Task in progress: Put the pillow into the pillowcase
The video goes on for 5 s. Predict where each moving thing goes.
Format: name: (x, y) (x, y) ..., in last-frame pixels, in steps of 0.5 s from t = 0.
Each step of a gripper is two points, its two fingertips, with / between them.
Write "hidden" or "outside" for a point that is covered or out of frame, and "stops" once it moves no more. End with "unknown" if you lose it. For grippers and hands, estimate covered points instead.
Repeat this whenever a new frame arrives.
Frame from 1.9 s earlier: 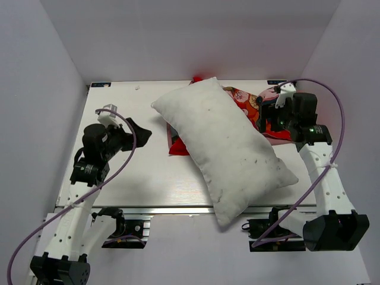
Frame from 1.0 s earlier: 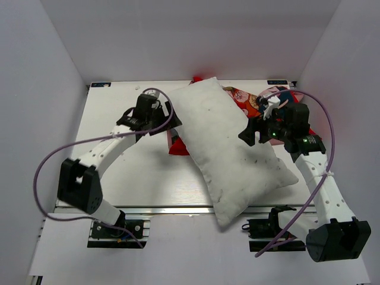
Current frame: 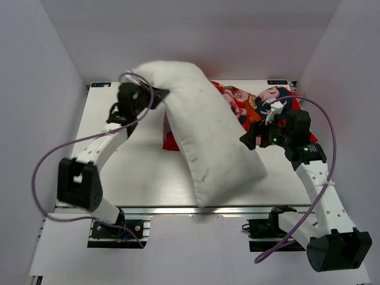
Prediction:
white pillow: (205, 128) (121, 120) (94, 125) (103, 131) (104, 132) (104, 132) (105, 133) (112, 149) (119, 156) (125, 164) (126, 166)
red printed pillowcase: (234, 118) (234, 117) (237, 117) (239, 117) (239, 117) (241, 118) (243, 118) (247, 125) (248, 126) stops
robot's left gripper: (167, 91)/(167, 91) (82, 117)/(89, 100) (98, 148)/(104, 137) (116, 137)/(129, 125) (156, 131)/(174, 127) (146, 132)/(157, 128) (146, 136)/(147, 135) (145, 135)/(146, 134) (147, 139)/(154, 138) (160, 110)/(175, 112) (162, 139)/(178, 145)
robot's right gripper: (240, 138)/(255, 131) (238, 137)/(253, 131) (230, 141)/(242, 133) (221, 134)/(233, 129) (188, 131)/(201, 130) (176, 130)/(185, 129) (194, 136)/(194, 136) (227, 165)/(227, 165) (228, 165)/(239, 155) (205, 136)/(217, 126) (207, 124)/(219, 117)

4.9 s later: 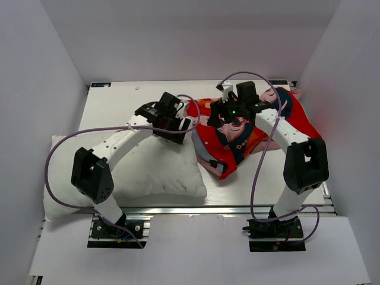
robot's left gripper: (165, 136)/(181, 142) (168, 145)/(168, 145) (166, 139)/(166, 139) (169, 139)/(169, 139) (168, 132)/(168, 132) (167, 131)/(167, 131) (172, 130)/(172, 130) (174, 134)/(174, 134) (175, 136)/(175, 136) (175, 139)/(175, 139) (175, 140)/(175, 140)
robot's right gripper: (207, 124)/(219, 117) (202, 129)/(214, 122) (197, 131)/(208, 124) (202, 127)/(206, 124) (199, 123)/(207, 118) (201, 131)/(206, 128) (204, 119)/(204, 119) (206, 120)/(206, 120) (204, 132)/(210, 128) (206, 135)/(206, 135) (212, 120)/(212, 120)

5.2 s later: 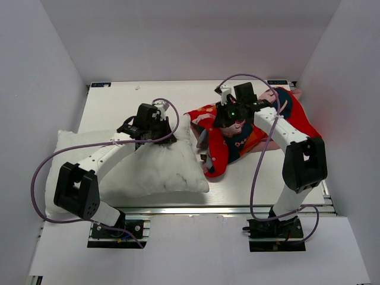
white pillow: (126, 164) (123, 166) (120, 168) (118, 169) (119, 169) (124, 167) (132, 160) (137, 149) (135, 143) (139, 145) (141, 149)
robot's left gripper: (176, 140)/(176, 140) (173, 143)/(173, 143) (166, 148)/(166, 148) (163, 151)/(163, 151) (169, 149)/(169, 149) (180, 148)/(180, 148) (190, 136)/(190, 136) (188, 122)/(188, 122) (179, 110)/(179, 110) (190, 116)/(190, 116) (193, 120)/(193, 120)
robot's right gripper: (213, 126)/(214, 126) (215, 127)/(224, 121) (202, 144)/(211, 132) (212, 136)/(215, 131) (217, 122)/(217, 122) (205, 111)/(205, 111) (208, 119)/(208, 119) (208, 127)/(208, 127) (213, 132)/(213, 132) (203, 126)/(203, 126) (197, 106)/(197, 106)

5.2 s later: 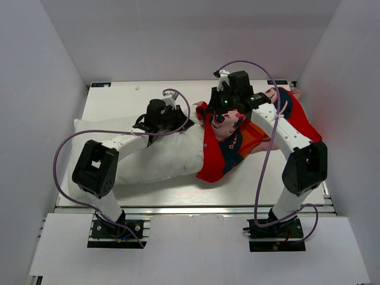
white pillow: (141, 150) (143, 153) (144, 153) (144, 154) (144, 154) (147, 155) (150, 155) (152, 153) (154, 149) (156, 147) (157, 148)
robot's left gripper: (194, 124)/(194, 124) (197, 137)/(197, 137) (197, 137)/(197, 137) (197, 139)/(197, 139) (197, 140)/(197, 140) (197, 140)/(197, 140) (208, 143)/(208, 143) (210, 133)/(210, 133) (211, 129)/(211, 129) (209, 123)/(209, 123) (200, 120)/(210, 122)
robot's right gripper: (206, 111)/(206, 111) (215, 124)/(215, 124) (218, 157)/(226, 146) (212, 125)/(224, 121) (208, 136)/(218, 132) (211, 124)/(211, 124) (197, 107)/(197, 107) (193, 96)/(193, 96) (189, 90)/(189, 90) (188, 99)/(189, 99) (190, 112)/(202, 108)

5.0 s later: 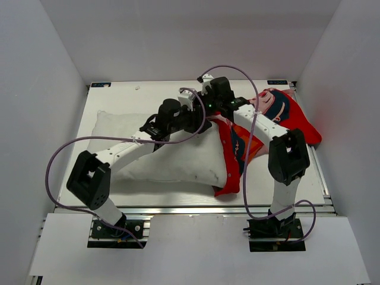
white pillow: (157, 148) (157, 148) (157, 148) (157, 147) (157, 146) (157, 144) (154, 141) (150, 135) (153, 139) (160, 146) (163, 150)
red printed pillowcase: (257, 130) (257, 130) (257, 130) (257, 130) (257, 128) (257, 127) (256, 126) (254, 124) (255, 121) (256, 120) (257, 119)
robot's left gripper: (201, 121)/(210, 124) (173, 122)/(188, 124) (195, 183)/(210, 194) (186, 169)/(200, 180) (191, 162)/(194, 165) (195, 164)/(197, 165) (198, 160)/(198, 160) (196, 136)/(196, 136) (209, 136)/(209, 136) (212, 135)/(212, 135) (197, 133)/(209, 138)
robot's right gripper: (189, 113)/(201, 109) (219, 102)/(232, 96) (230, 159)/(241, 152) (226, 164)/(236, 160) (222, 161)/(232, 158) (227, 153)/(228, 153) (215, 142)/(215, 142) (200, 131)/(200, 131) (189, 110)/(189, 110) (197, 125)/(200, 125) (208, 120)/(218, 113)

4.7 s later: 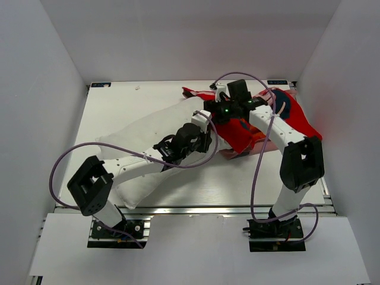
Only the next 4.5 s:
white pillow: (163, 150) (163, 150) (163, 149) (163, 145) (175, 131) (185, 125) (187, 124) (188, 123) (184, 129) (178, 139)
red printed pillowcase: (257, 119) (257, 119) (257, 119) (257, 118) (262, 114) (266, 110) (267, 108) (267, 107) (264, 109) (258, 112)
robot's left gripper: (206, 137)/(211, 140) (187, 131)/(202, 137) (195, 160)/(210, 173) (188, 149)/(197, 159) (199, 133)/(199, 133) (197, 100)/(197, 100) (203, 107)/(203, 107) (201, 105)/(201, 105) (200, 104)/(200, 104) (196, 101)/(196, 101)
robot's right gripper: (199, 126)/(210, 123) (219, 126)/(230, 113) (247, 139)/(259, 123) (248, 150)/(258, 132) (251, 147)/(262, 129) (251, 136)/(265, 119) (230, 113)/(244, 108) (236, 101)/(249, 100) (230, 92)/(230, 92) (194, 63)/(194, 63)

